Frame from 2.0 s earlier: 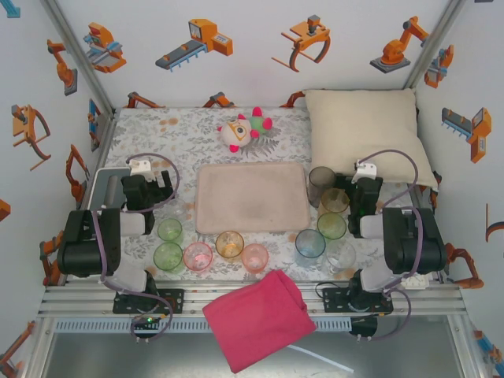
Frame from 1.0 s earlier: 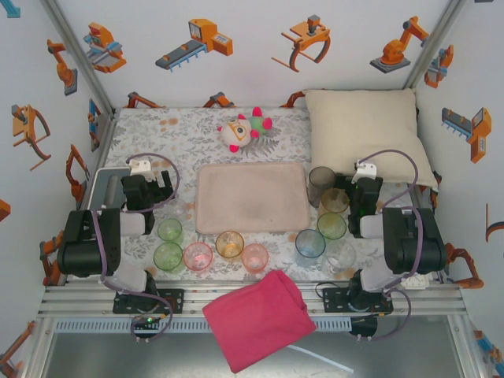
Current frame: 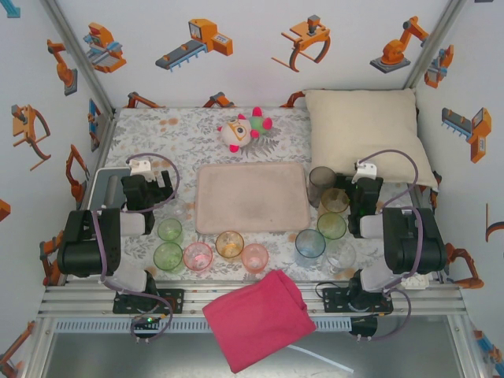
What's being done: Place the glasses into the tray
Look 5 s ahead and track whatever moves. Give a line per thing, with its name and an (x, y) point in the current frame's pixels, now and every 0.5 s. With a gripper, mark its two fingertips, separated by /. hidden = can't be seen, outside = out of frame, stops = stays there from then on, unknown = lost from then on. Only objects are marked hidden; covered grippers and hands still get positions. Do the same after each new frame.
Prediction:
robot's left gripper: (140, 178)/(166, 175) (141, 178)/(168, 175) (141, 167)/(168, 166) (143, 155)/(172, 156) (154, 164)/(182, 171) (161, 171)/(187, 182) (162, 167)/(189, 179) (169, 162)/(195, 175) stops
robot's right gripper: (342, 177)/(369, 181) (351, 172)/(379, 178) (364, 173)/(394, 183) (379, 175)/(407, 193) (374, 193)/(402, 214) (357, 183)/(388, 199) (326, 167)/(359, 171) (330, 163)/(354, 167) (337, 160)/(351, 164) (336, 164)/(346, 166) (338, 166)/(347, 168)

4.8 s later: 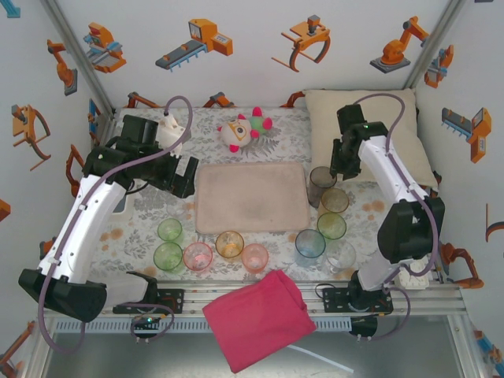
tall smoky grey glass: (321, 187) (322, 186) (322, 185) (323, 184) (326, 180) (330, 172) (332, 165) (324, 159) (315, 169) (307, 184) (299, 199)
robot's right gripper: (337, 165)/(347, 167) (339, 167)/(345, 168) (341, 167)/(342, 167) (342, 167)/(342, 167) (344, 162)/(344, 162) (349, 150)/(349, 150) (354, 147)/(354, 147) (348, 138)/(348, 138) (327, 161)/(327, 161) (317, 173)/(317, 173) (314, 180)/(314, 180)

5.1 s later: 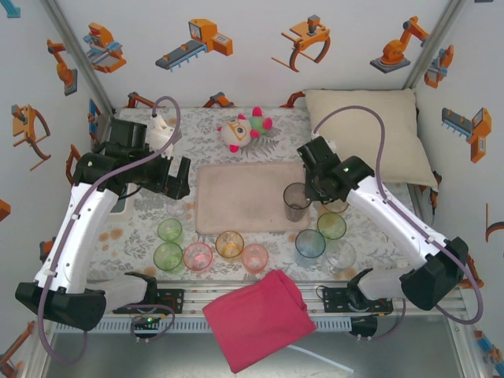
robot's left gripper: (162, 166)/(189, 178) (162, 168)/(189, 179) (163, 168)/(190, 179) (162, 168)/(189, 179) (162, 168)/(189, 178) (161, 168)/(188, 178) (162, 168)/(189, 179) (178, 178)/(199, 196) (183, 180)/(202, 201) (188, 178)/(205, 199) (188, 178)/(205, 199)
robot's right gripper: (315, 183)/(315, 183) (316, 191)/(316, 191) (318, 192)/(318, 192) (317, 194)/(321, 194) (319, 194)/(326, 195) (320, 184)/(329, 185) (345, 168)/(358, 171) (349, 182)/(362, 186) (348, 189)/(361, 193) (348, 191)/(360, 195) (347, 188)/(358, 191)

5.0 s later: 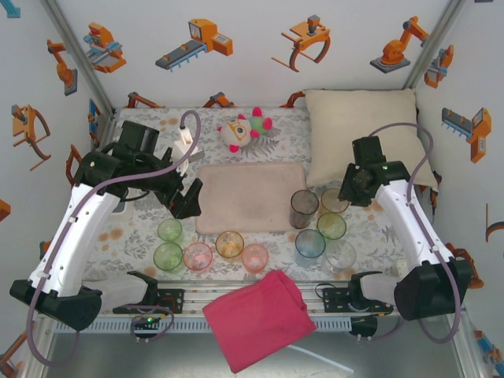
tall amber glass: (333, 206) (333, 206) (333, 205) (335, 204) (338, 200) (342, 186) (342, 168) (333, 158) (317, 160) (307, 164) (304, 172)
robot's right gripper: (347, 188)/(358, 191) (349, 189)/(357, 192) (350, 191)/(355, 193) (354, 193)/(354, 193) (358, 189)/(358, 189) (364, 177)/(364, 177) (366, 155)/(366, 155) (356, 147)/(356, 147) (336, 145)/(336, 145) (327, 149)/(327, 149) (322, 156)/(322, 156)

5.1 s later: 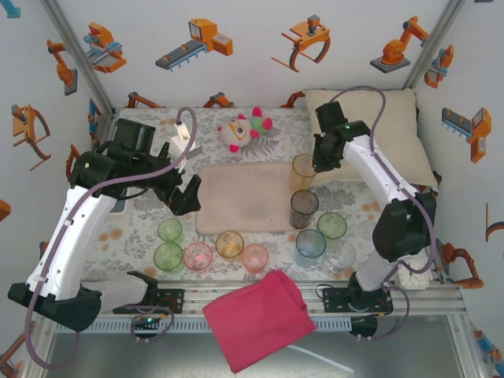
robot's left gripper: (187, 172)/(204, 194) (186, 172)/(204, 195) (186, 172)/(204, 195) (186, 172)/(204, 195) (185, 172)/(203, 195) (185, 172)/(203, 195) (185, 172)/(203, 195) (185, 172)/(203, 195) (185, 172)/(203, 196) (194, 177)/(208, 200) (197, 177)/(210, 200)
robot's right gripper: (321, 159)/(321, 159) (319, 164)/(319, 164) (319, 166)/(319, 166) (317, 165)/(320, 166) (316, 165)/(321, 166) (316, 163)/(322, 164) (318, 156)/(327, 158) (325, 149)/(336, 151) (341, 185)/(352, 187) (344, 203)/(355, 205) (344, 210)/(355, 212)

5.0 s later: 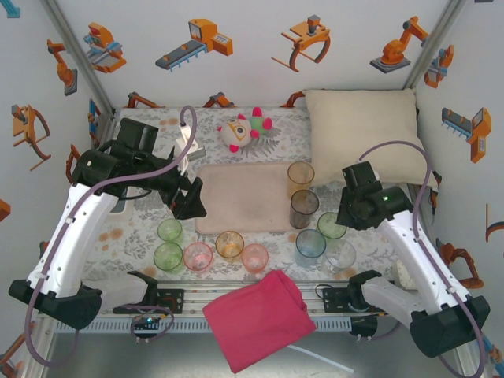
tall green glass: (330, 229) (330, 229) (331, 227) (330, 225) (332, 224) (336, 221) (339, 209) (339, 189) (339, 168) (332, 150) (324, 141)
robot's right gripper: (344, 210)/(355, 212) (347, 213)/(356, 215) (348, 211)/(355, 212) (350, 210)/(352, 211) (351, 210)/(351, 210) (357, 207)/(357, 207) (361, 195)/(361, 195) (362, 175)/(362, 175) (365, 154)/(365, 154) (356, 131)/(356, 131) (341, 121)/(341, 121)

